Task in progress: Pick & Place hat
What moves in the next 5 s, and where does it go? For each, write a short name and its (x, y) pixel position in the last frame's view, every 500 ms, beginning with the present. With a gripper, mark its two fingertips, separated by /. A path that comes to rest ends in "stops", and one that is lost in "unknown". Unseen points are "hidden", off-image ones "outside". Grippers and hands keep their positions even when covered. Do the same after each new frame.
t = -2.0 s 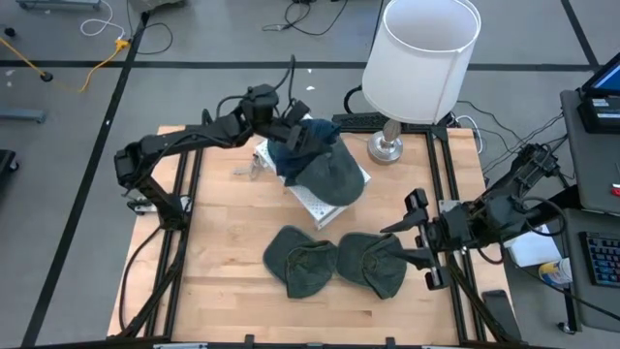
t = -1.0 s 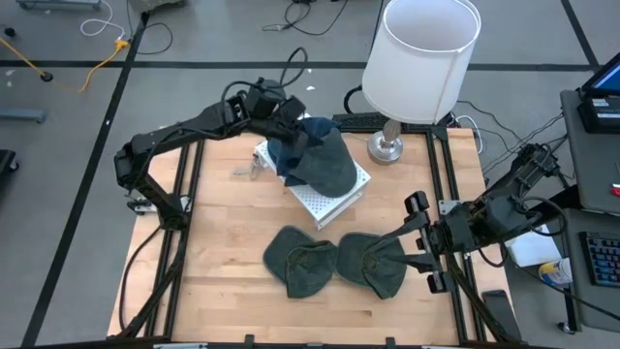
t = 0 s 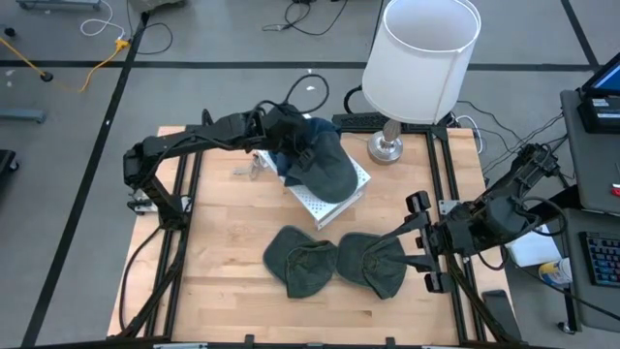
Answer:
robot's left gripper: (310, 144)/(310, 144) (309, 146)/(310, 147) (310, 125)/(316, 133) (321, 155)/(326, 162) (319, 166)/(323, 173) (316, 159)/(321, 167) (307, 164)/(311, 171) (283, 198)/(281, 212) (265, 231)/(261, 247) (258, 239)/(253, 257) (254, 239)/(249, 257)
robot's right gripper: (387, 257)/(383, 239) (385, 259)/(381, 241) (384, 261)/(379, 243) (383, 261)/(379, 243) (384, 261)/(379, 243) (382, 257)/(378, 239) (370, 230)/(371, 217) (367, 233)/(371, 217) (373, 226)/(379, 214) (371, 234)/(375, 221) (370, 241)/(374, 228)

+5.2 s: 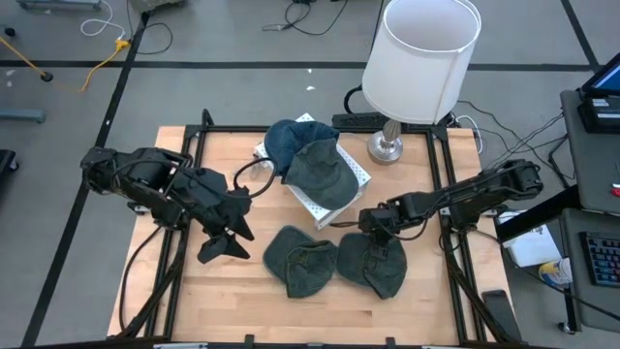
green baseball cap: (373, 263) (376, 265) (365, 250) (345, 232) (333, 202) (332, 179) (332, 170) (326, 164) (318, 155) (303, 152) (312, 173)
robot's left gripper: (253, 239)/(249, 257) (253, 239)/(249, 257) (258, 230)/(256, 248) (265, 218)/(265, 236) (273, 206)/(274, 226) (293, 178)/(294, 202) (304, 171)/(308, 190) (304, 171)/(304, 172) (293, 147)/(293, 148) (282, 144)/(283, 144) (299, 170)/(300, 171)
robot's right gripper: (369, 245)/(372, 236) (375, 244)/(375, 244) (384, 231)/(384, 230) (371, 216)/(371, 215) (358, 186)/(358, 186) (361, 169)/(361, 169) (361, 166)/(361, 166) (361, 171)/(362, 168) (376, 197)/(381, 186) (359, 204)/(359, 198) (340, 212)/(335, 208)

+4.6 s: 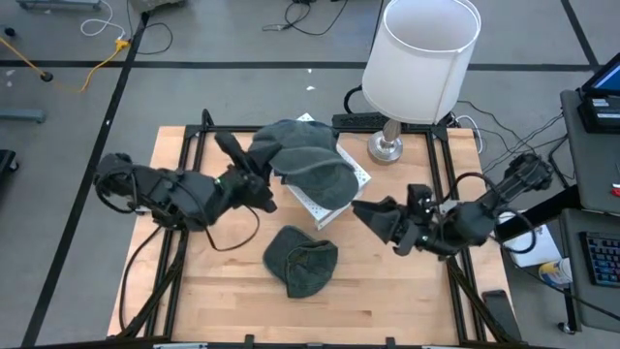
green baseball cap: (298, 152) (315, 178) (316, 179) (316, 181) (318, 188) (333, 181) (345, 175) (361, 194) (356, 202) (330, 217) (310, 221)
robot's left gripper: (282, 146)/(282, 147) (304, 175)/(304, 176) (305, 176)/(306, 176) (307, 178)/(307, 178) (309, 187)/(309, 187) (307, 184)/(309, 191) (294, 188)/(307, 207) (290, 196)/(298, 215) (277, 193)/(281, 215) (261, 200)/(260, 221) (260, 201)/(257, 223)
robot's right gripper: (354, 208)/(352, 202) (341, 208)/(336, 206) (361, 198)/(353, 208) (365, 193)/(356, 203) (360, 195)/(356, 200) (362, 201)/(361, 201) (381, 199)/(381, 199) (402, 216)/(402, 216) (394, 229)/(393, 229) (370, 233)/(370, 233) (350, 235)/(350, 235)

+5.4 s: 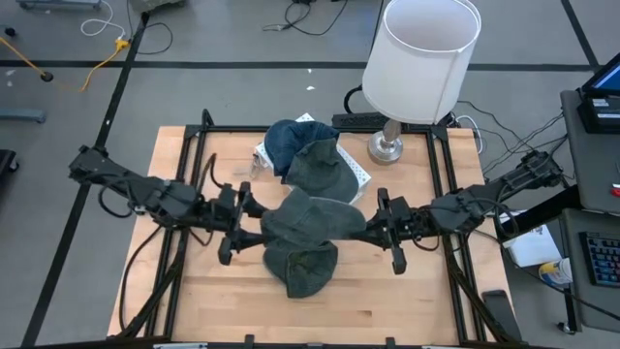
green baseball cap: (309, 221) (311, 214) (312, 209) (312, 210) (283, 209) (271, 204) (318, 200) (318, 190) (320, 179) stops
robot's left gripper: (279, 217)/(274, 239) (275, 231)/(264, 251) (275, 228)/(266, 246) (271, 229)/(271, 231) (263, 212)/(262, 213) (275, 199)/(275, 200) (314, 190)/(313, 191) (330, 183)/(330, 185) (331, 173)/(331, 174) (331, 160)/(331, 161) (322, 156)/(323, 157)
robot's right gripper: (349, 234)/(349, 233) (353, 227)/(353, 227) (353, 221)/(353, 221) (353, 217)/(353, 216) (360, 240)/(358, 228) (367, 251)/(364, 237) (382, 237)/(377, 221) (382, 237)/(378, 221) (381, 235)/(378, 220) (381, 235)/(377, 219) (370, 210)/(372, 197)

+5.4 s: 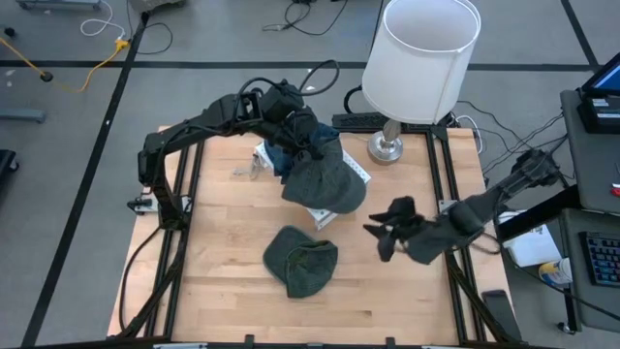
green baseball cap: (325, 180) (316, 173) (309, 166) (306, 162) (315, 171) (319, 174) stops
robot's left gripper: (320, 155)/(321, 156) (319, 152)/(319, 153) (309, 142)/(309, 143) (314, 141)/(314, 142) (324, 147)/(323, 149) (325, 160)/(325, 161) (317, 150)/(318, 152) (314, 147)/(315, 149) (308, 137)/(314, 147) (294, 130)/(302, 146) (264, 140)/(269, 155)
robot's right gripper: (364, 223)/(369, 216) (356, 219)/(361, 212) (341, 209)/(346, 202) (341, 210)/(346, 202) (338, 210)/(343, 202) (338, 209)/(343, 201) (338, 209)/(343, 201) (338, 207)/(343, 199) (338, 208)/(343, 200) (341, 211)/(347, 204) (350, 233)/(355, 226)

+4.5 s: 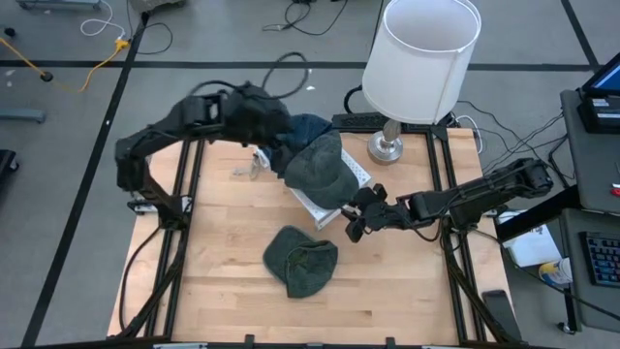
green baseball cap: (301, 262) (301, 262) (301, 262) (301, 262) (301, 262) (301, 262) (301, 262) (301, 263) (296, 261) (281, 230) (281, 203)
robot's left gripper: (294, 130)/(302, 146) (264, 140)/(269, 155) (246, 182)/(254, 195) (253, 234)/(266, 238) (260, 259)/(272, 256) (261, 276)/(272, 269) (278, 282)/(287, 274) (281, 276)/(284, 273) (276, 275)/(276, 275) (257, 236)/(257, 236) (256, 195)/(256, 195)
robot's right gripper: (341, 211)/(347, 204) (350, 233)/(355, 226) (352, 245)/(356, 236) (349, 249)/(354, 234) (350, 250)/(353, 233) (351, 253)/(354, 237) (351, 253)/(354, 237) (351, 255)/(354, 240) (342, 267)/(343, 259) (338, 237)/(338, 239) (342, 220)/(332, 228)

